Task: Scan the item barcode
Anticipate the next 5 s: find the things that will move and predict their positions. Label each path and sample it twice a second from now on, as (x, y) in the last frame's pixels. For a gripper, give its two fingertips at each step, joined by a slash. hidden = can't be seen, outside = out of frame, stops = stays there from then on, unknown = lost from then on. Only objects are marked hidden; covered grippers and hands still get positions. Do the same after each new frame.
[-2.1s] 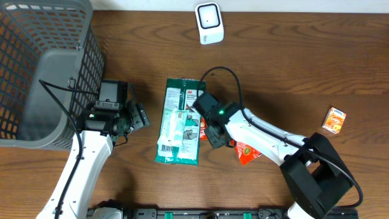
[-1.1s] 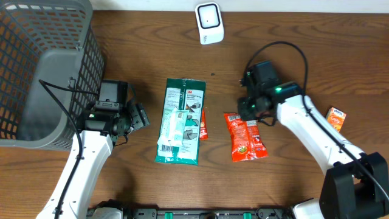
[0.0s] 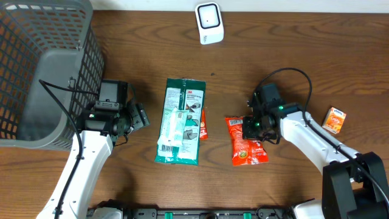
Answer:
red snack bag: (246, 141) (246, 141) (246, 141) (246, 141) (246, 141) (247, 141) (247, 141) (246, 141) (241, 142) (238, 142) (236, 141)
robot's left gripper: (118, 123)/(142, 115) (118, 123)/(142, 115) (117, 121)/(145, 111) (164, 107)/(165, 107) (199, 110)/(200, 110) (230, 122)/(231, 122) (231, 126)/(233, 127) (228, 125)/(230, 125) (226, 127)/(228, 127) stops
robot's right gripper: (246, 134)/(246, 134) (242, 117)/(242, 117) (247, 115)/(255, 116) (254, 113)/(271, 114) (253, 119)/(269, 121) (258, 123)/(272, 126) (251, 128)/(262, 132) (248, 129)/(256, 133) (246, 133)/(250, 136) (244, 134)/(248, 136) (242, 133)/(245, 135)

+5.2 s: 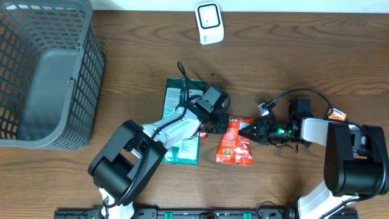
red snack bag: (236, 141) (235, 140) (236, 140) (246, 135) (256, 132) (257, 133) (258, 137) (261, 118) (265, 90) (267, 73) hidden
robot's left gripper: (223, 128)/(225, 128) (223, 127)/(225, 128) (213, 115)/(227, 117) (148, 100)/(166, 97) (130, 101)/(154, 95) stops
robot's right gripper: (239, 133)/(242, 134) (238, 133)/(240, 134) (239, 134)/(239, 134) (248, 131)/(248, 131) (258, 127)/(259, 127) (259, 127)/(259, 127) (259, 128)/(260, 128) (267, 117)/(268, 117) (262, 94)/(263, 94) (257, 46)/(258, 46) (238, 24)/(238, 23)

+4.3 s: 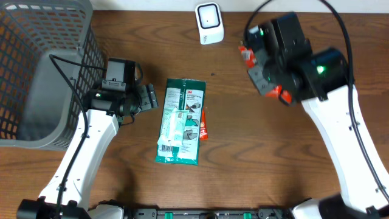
red snack bag: (267, 73) hidden hidden (226, 11) (224, 16) (226, 17) hidden hidden (313, 69) (302, 106) (302, 113)
robot's right gripper: (263, 68)/(264, 67) (243, 29)/(244, 29) (231, 12)/(231, 12) (220, 13)/(220, 13) (220, 18)/(220, 18) (221, 18)/(221, 18) (221, 26)/(221, 26) (276, 31)/(276, 31) (319, 62)/(319, 62) (302, 99)/(302, 99) (297, 104)/(320, 106)

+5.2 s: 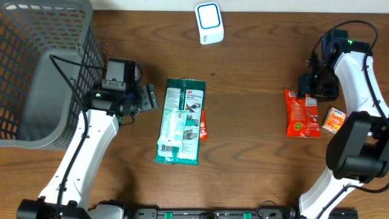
red snack bag: (302, 113) (302, 113) (311, 115) (318, 116) stops
pale mint wipes packet: (173, 127) (173, 127) (173, 127) (173, 127) (173, 127) (173, 127) (173, 127) (173, 127) (185, 125) (206, 122) (219, 121)
small orange box: (334, 120) (334, 120) (339, 119) (342, 119) hidden (342, 119) stops
robot's right gripper: (298, 98)/(314, 100) (284, 103)/(284, 103) (299, 115)/(299, 115) (286, 104)/(297, 106) (223, 89)/(239, 94) (177, 113)/(191, 114) (171, 123)/(184, 126) (172, 128)/(183, 131) (178, 129)/(178, 129) (205, 116)/(205, 116) (233, 123)/(234, 122)

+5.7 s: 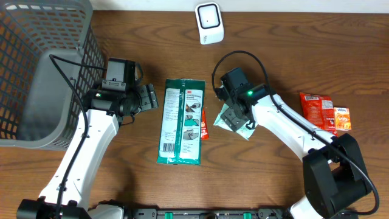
robot's left gripper: (129, 101)/(154, 95) (129, 101)/(154, 95) (129, 101)/(154, 95) (129, 101)/(154, 95) (129, 101)/(154, 95) (129, 101)/(154, 95) (129, 101)/(154, 95) (129, 101)/(154, 95) (129, 101)/(154, 95) (128, 95)/(157, 88) (165, 98)/(167, 98)
robot's right gripper: (231, 121)/(248, 105) (237, 122)/(237, 122) (241, 129)/(241, 129) (248, 112)/(248, 112) (253, 103)/(255, 103) (252, 131)/(252, 131) (254, 122)/(254, 122) (248, 113)/(251, 113) (254, 113)/(262, 115) (252, 109)/(271, 110) (244, 113)/(264, 110)

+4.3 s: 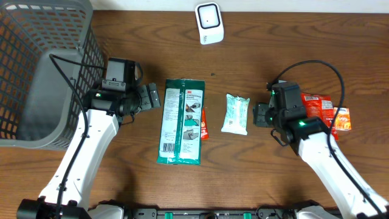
robot's left gripper: (127, 100)/(156, 94) (142, 97)/(162, 93) (193, 104)/(194, 104) (220, 107)/(221, 107) (229, 110)/(230, 110) (230, 115)/(231, 115) (229, 117)/(230, 117) stops
robot's right gripper: (254, 109)/(268, 110) (249, 111)/(270, 110) (246, 112)/(264, 109) (248, 113)/(262, 113) (246, 114)/(257, 114) (245, 113)/(258, 114) (246, 113)/(259, 114) (244, 115)/(256, 116) (239, 113)/(249, 114) stops

